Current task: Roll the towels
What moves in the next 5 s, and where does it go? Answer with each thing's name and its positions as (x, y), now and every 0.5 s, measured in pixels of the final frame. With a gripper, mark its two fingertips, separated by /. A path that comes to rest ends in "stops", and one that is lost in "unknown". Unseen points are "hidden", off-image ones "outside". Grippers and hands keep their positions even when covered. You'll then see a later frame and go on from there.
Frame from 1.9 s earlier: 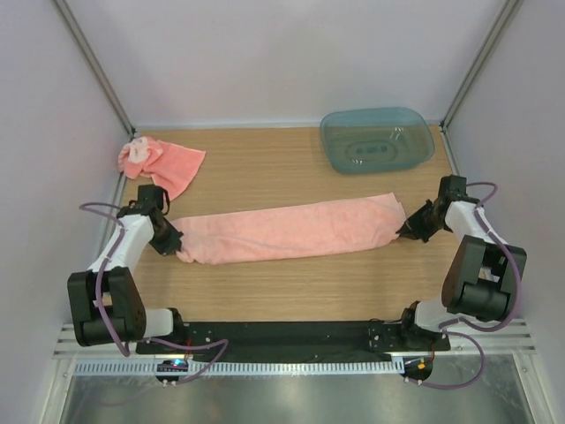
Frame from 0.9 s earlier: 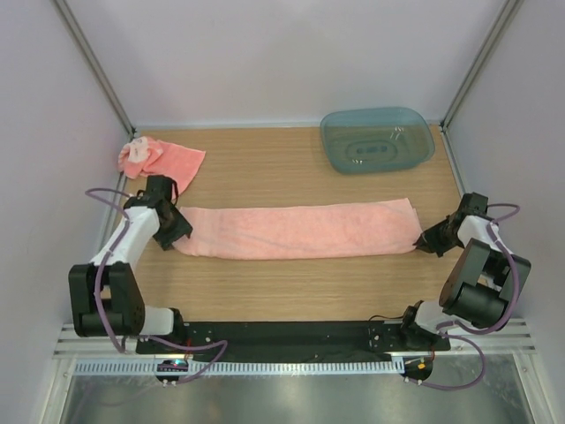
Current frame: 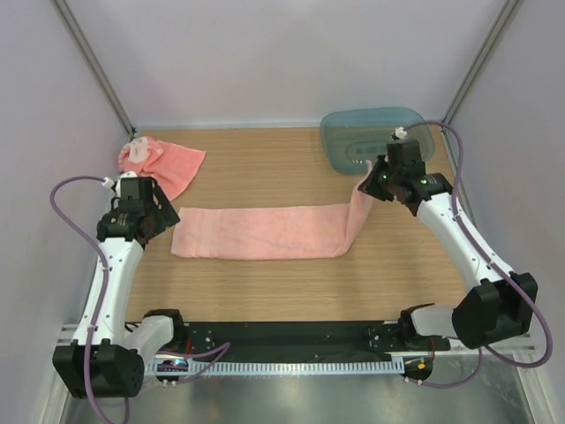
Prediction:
long light pink towel: (269, 231) (259, 231) (249, 231) (242, 231) (233, 235) (224, 237) (223, 237) (223, 237) (227, 237) (251, 237) (269, 235)
robot's left gripper: (144, 235)/(171, 220) (144, 235)/(170, 219) (141, 235)/(168, 219) (140, 235)/(167, 219) (139, 235)/(166, 219) (138, 235)/(165, 219) (136, 236)/(163, 219) (162, 234)/(188, 222) (167, 235)/(192, 225) (190, 227)/(217, 221) (238, 231)/(263, 232)
robot's right gripper: (361, 189)/(362, 189) (285, 186)/(285, 186) (240, 190)/(240, 190) (217, 196)/(217, 196) (197, 222)/(197, 222) (176, 238)/(187, 233) (180, 249)/(204, 239) (277, 211)/(300, 214) (278, 246)/(288, 249) (318, 241)/(318, 241) (334, 248)/(361, 250)

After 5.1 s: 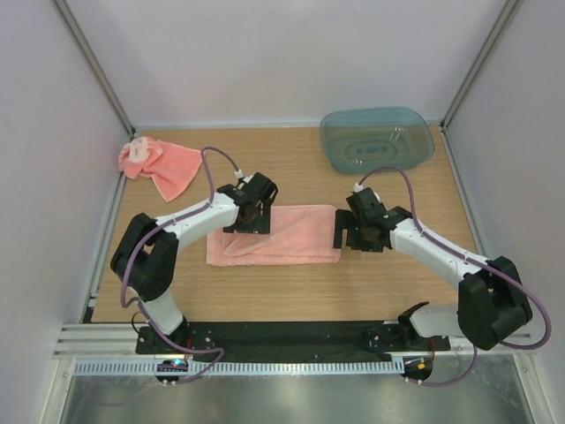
long light pink towel: (275, 235) (275, 235) (273, 235) (273, 235) (273, 235) (272, 236) (269, 241) (267, 245) stops
robot's left gripper: (235, 231)/(261, 232) (227, 243)/(243, 243) (222, 234)/(225, 233) (211, 245)/(229, 240) (224, 250)/(224, 250) (222, 236)/(222, 236) (213, 265)/(215, 264) (213, 273)/(213, 273) (214, 275)/(218, 273) (205, 238)/(225, 229) (216, 229)/(231, 224)
robot's right gripper: (335, 246)/(362, 249) (331, 249)/(356, 251) (332, 253)/(357, 255) (330, 253)/(356, 255) (330, 253)/(355, 256) (332, 248)/(359, 250) (322, 235)/(347, 238) (308, 242)/(314, 243) (330, 251)/(331, 252) (326, 227)/(328, 227) (318, 252)/(319, 252)

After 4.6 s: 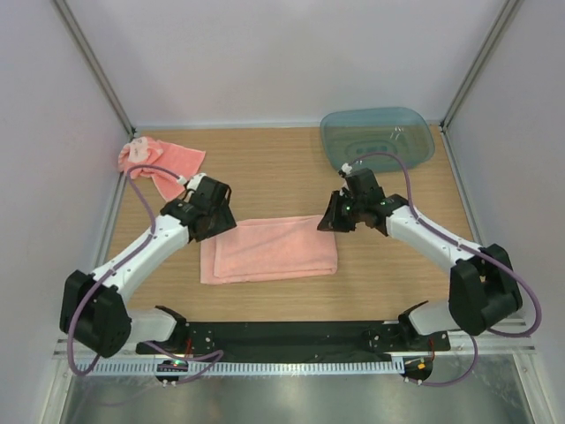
long light pink towel: (269, 249) (269, 249) (269, 249) (269, 250) (269, 250) (270, 250) (272, 250) (276, 244) (280, 237) (281, 223) (281, 223)
robot's left gripper: (209, 233)/(229, 225) (220, 225)/(230, 222) (227, 221)/(227, 221) (219, 215)/(219, 215) (199, 220)/(218, 213) (217, 268)/(232, 263) (221, 268)/(234, 263) (225, 261)/(237, 257) (227, 250)/(239, 246) (225, 231)/(236, 227) (245, 211)/(262, 210)
robot's right gripper: (319, 228)/(320, 228) (318, 254)/(319, 255) (318, 260)/(319, 260) (318, 261)/(318, 261) (318, 252)/(323, 254) (319, 260)/(321, 261) (326, 268)/(327, 268) (325, 236)/(326, 236) (331, 235)/(332, 235) (328, 222)/(334, 225) (345, 190)/(372, 201)

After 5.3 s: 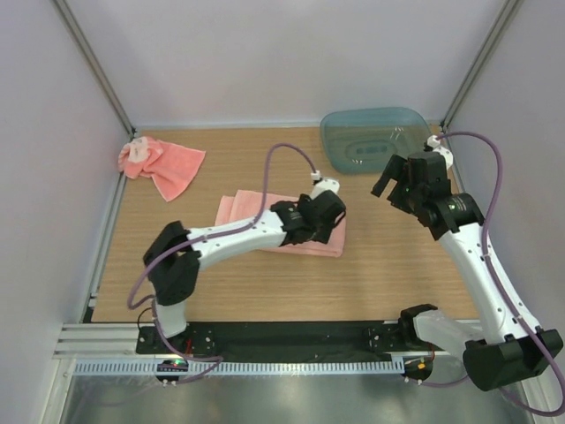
long light pink towel: (281, 223) (281, 223) (279, 224) (276, 225) (264, 226) (262, 228) (260, 229) (257, 231) (252, 233) (248, 235) (243, 237)
robot's left gripper: (306, 225)/(323, 231) (333, 240)/(350, 249) (333, 248)/(345, 256) (334, 250)/(334, 250) (314, 258)/(315, 258) (313, 254)/(313, 255) (307, 257)/(307, 257) (299, 264)/(300, 264) (296, 267)/(296, 267) (277, 270)/(277, 270) (263, 279)/(264, 278)
robot's right gripper: (377, 187)/(407, 202) (383, 196)/(413, 212) (380, 200)/(411, 215) (368, 204)/(397, 219) (336, 218)/(357, 236) (321, 222)/(337, 238) (324, 228)/(324, 228) (325, 213)/(339, 223) (337, 198)/(352, 206) (336, 203)/(349, 209) (306, 236)/(310, 237)

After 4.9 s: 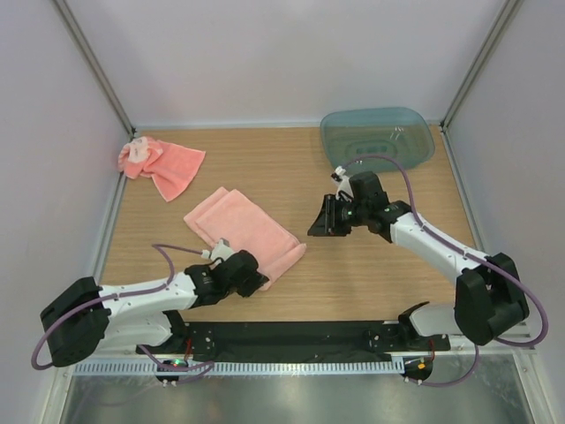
long light pink towel: (245, 237) (235, 238) (225, 239) (215, 240) (214, 242) (213, 243) (211, 245) (208, 247) (207, 247) (215, 244) (221, 244)
robot's left gripper: (265, 279)/(265, 278) (253, 277)/(254, 276) (252, 277)/(252, 277) (249, 279)/(249, 278) (249, 280)/(249, 279) (247, 282)/(247, 281) (245, 284)/(245, 284) (245, 285)/(245, 285) (240, 291)/(247, 279) (261, 270)/(277, 268) (270, 265)/(288, 268)
robot's right gripper: (309, 232)/(314, 233) (284, 252)/(285, 252) (272, 251)/(272, 251) (269, 240)/(270, 240) (277, 211)/(289, 216) (283, 250)/(296, 255) (258, 253)/(267, 257) (255, 258)/(261, 260) (255, 252)/(259, 252) (267, 245)/(271, 245) (275, 250)/(280, 249)

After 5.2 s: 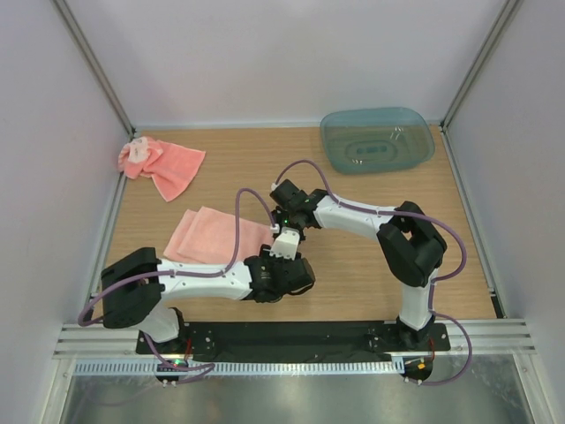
long light pink towel: (224, 244) (225, 245) (226, 246) (234, 250) (246, 258) (247, 260) (245, 261) (243, 263) (242, 264) (247, 262) (250, 262)
robot's left gripper: (269, 268)/(286, 272) (268, 274)/(287, 279) (268, 274)/(275, 275) (279, 278)/(280, 278) (288, 284)/(289, 284) (286, 286)/(287, 286) (286, 280)/(286, 280) (283, 281)/(283, 280) (281, 285)/(285, 277) (271, 267)/(284, 261) (282, 276)/(302, 281)
robot's right gripper: (276, 250)/(280, 250) (276, 252)/(280, 251) (277, 251)/(281, 250) (287, 247)/(302, 247) (313, 236)/(329, 238) (311, 232)/(326, 235) (295, 259)/(309, 262) (283, 263)/(295, 266) (284, 264)/(289, 266) (289, 260)/(295, 261) (290, 261)/(297, 262)

